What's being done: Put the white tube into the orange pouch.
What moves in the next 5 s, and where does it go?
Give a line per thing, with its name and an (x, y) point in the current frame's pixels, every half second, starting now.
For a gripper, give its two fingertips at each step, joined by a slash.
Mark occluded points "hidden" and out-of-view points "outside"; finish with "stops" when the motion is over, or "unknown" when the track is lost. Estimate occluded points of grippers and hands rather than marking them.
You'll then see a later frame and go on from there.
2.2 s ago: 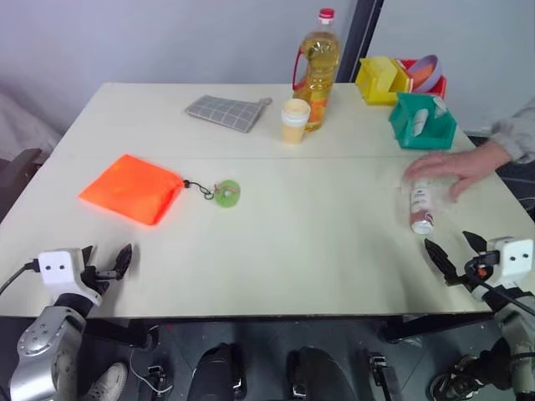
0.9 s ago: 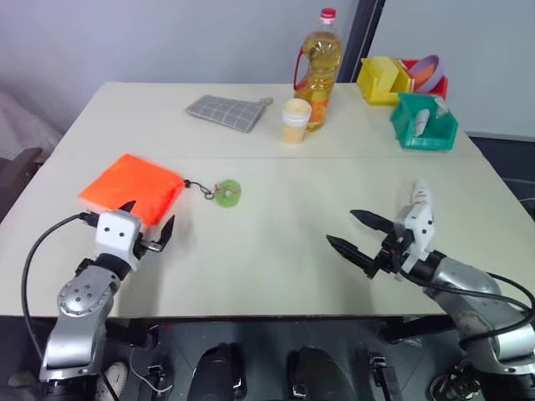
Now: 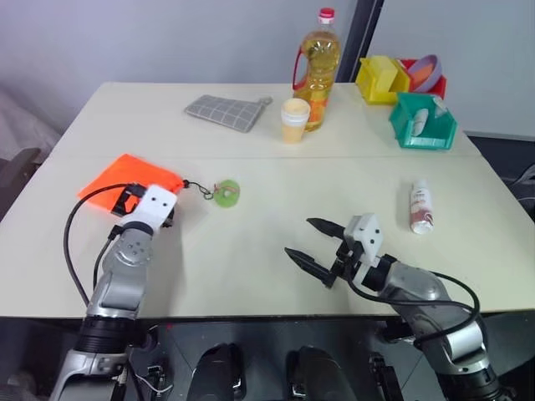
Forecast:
orange drawstring pouch: (133, 189) (142, 186) (174, 189) (231, 209) (226, 213) stops
white tube with pink label: (421, 206) (421, 206) (421, 206) (421, 206) (421, 206) (403, 200) (385, 194) (324, 213) (272, 247) (254, 226) (246, 222)
green ring tag: (227, 193) (227, 193) (235, 196) (262, 206) stops
left gripper: (142, 185)/(173, 203) (162, 185)/(176, 193) (203, 183)/(209, 186) (249, 204)/(257, 207) (225, 215)/(232, 221) (229, 212)/(235, 218) (233, 210)/(239, 215) (230, 207)/(236, 212) (230, 211)/(236, 214) (243, 220)/(249, 223) (247, 229)/(253, 232)
right gripper: (284, 247)/(306, 219) (284, 246)/(307, 219) (287, 243)/(311, 217) (316, 232)/(343, 209) (392, 210)/(428, 201) (384, 211)/(413, 203) (376, 212)/(397, 206) (329, 238)/(347, 226) (285, 272)/(298, 255) (267, 251)/(280, 236) (248, 245)/(266, 223)

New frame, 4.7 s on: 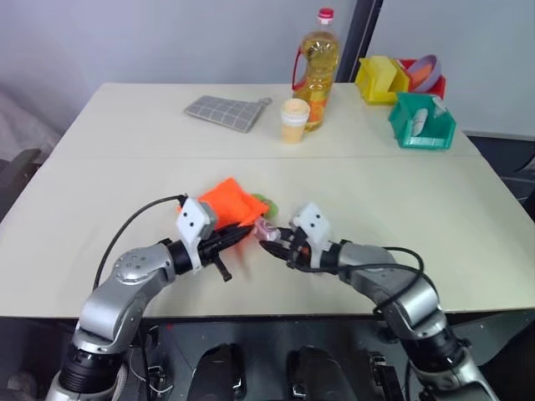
orange drawstring pouch: (225, 209) (227, 212) (229, 218) (222, 219) (221, 220) (223, 222) (223, 222) (225, 222) (227, 221) (228, 223) (229, 225)
white tube with pink label: (247, 217) (246, 225) (243, 226) (237, 229) (236, 230) (237, 230) (236, 230) (238, 229) stops
green ring tag: (263, 208) (262, 208) (262, 208) (257, 208) (257, 208) (264, 207) (296, 181) (303, 172) (304, 147) (295, 153) (290, 157)
left gripper: (248, 224)/(254, 226) (247, 233)/(252, 236) (224, 248)/(236, 265) (213, 236)/(232, 262) (204, 231)/(225, 259) (201, 216)/(225, 241) (206, 204)/(230, 228) (224, 196)/(246, 221) (221, 200)/(240, 224) (249, 197)/(262, 225) (273, 195)/(282, 226)
right gripper: (259, 242)/(273, 228) (240, 246)/(262, 219) (279, 253)/(297, 222) (272, 214)/(297, 196) (260, 207)/(285, 195) (270, 209)/(278, 204) (305, 188)/(310, 185) (313, 179)/(320, 175) (315, 154)/(323, 150) (306, 160)/(315, 156) (301, 165)/(309, 160)

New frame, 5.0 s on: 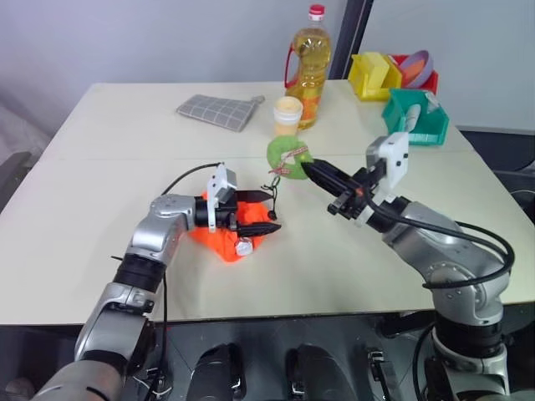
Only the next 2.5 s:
orange drawstring pouch: (229, 225) (231, 225) (231, 225) (231, 225) (223, 222) (217, 223)
white tube with pink label: (241, 229) (242, 229) (242, 229) (242, 229) (232, 230) (228, 233)
green ring tag: (290, 157) (292, 158) (293, 159) (293, 159) (310, 163) (325, 165)
left gripper: (273, 195)/(282, 226) (272, 195)/(283, 224) (274, 204)/(281, 220) (276, 211)/(279, 217) (244, 230)/(245, 237) (246, 245)/(247, 253)
right gripper: (301, 165)/(309, 160) (303, 166)/(311, 162) (303, 166)/(312, 162) (303, 166)/(312, 162) (321, 165)/(329, 161) (335, 165)/(343, 162)

